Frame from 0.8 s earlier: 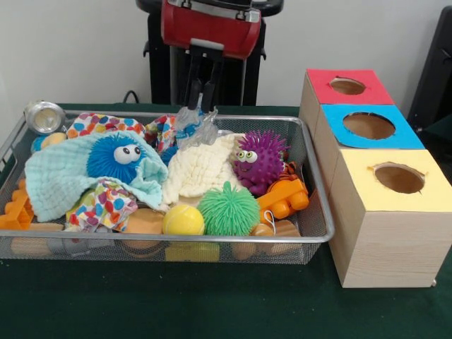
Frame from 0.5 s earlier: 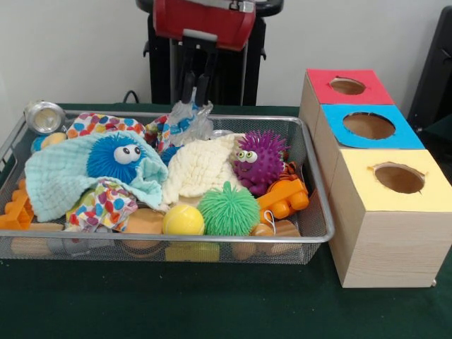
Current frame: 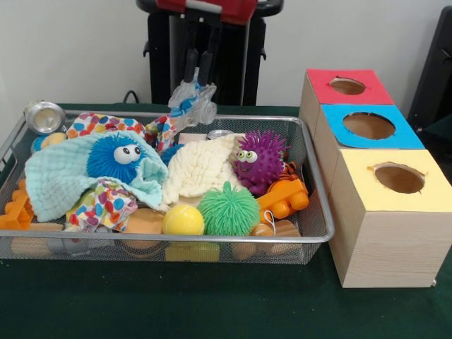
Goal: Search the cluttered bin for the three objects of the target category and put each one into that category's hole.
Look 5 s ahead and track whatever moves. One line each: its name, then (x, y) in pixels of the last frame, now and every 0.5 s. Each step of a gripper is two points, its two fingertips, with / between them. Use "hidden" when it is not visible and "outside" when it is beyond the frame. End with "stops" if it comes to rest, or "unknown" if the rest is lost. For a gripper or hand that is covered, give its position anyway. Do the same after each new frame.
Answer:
crumpled clear plastic wrapper with blue print: (192, 103) (245, 98) (279, 93) (289, 90) (320, 85) (350, 83) (354, 83) (346, 83) (344, 90) (348, 99) (354, 104)
gripper: (190, 81)/(189, 81) (247, 74)/(247, 74) (296, 72)/(295, 72) (292, 70)/(291, 70) (328, 66)/(327, 66) (364, 65)/(364, 65) (361, 66)/(361, 65) (354, 64)/(353, 63) (348, 73)/(348, 73) (356, 86)/(355, 86) (362, 92)/(361, 92)

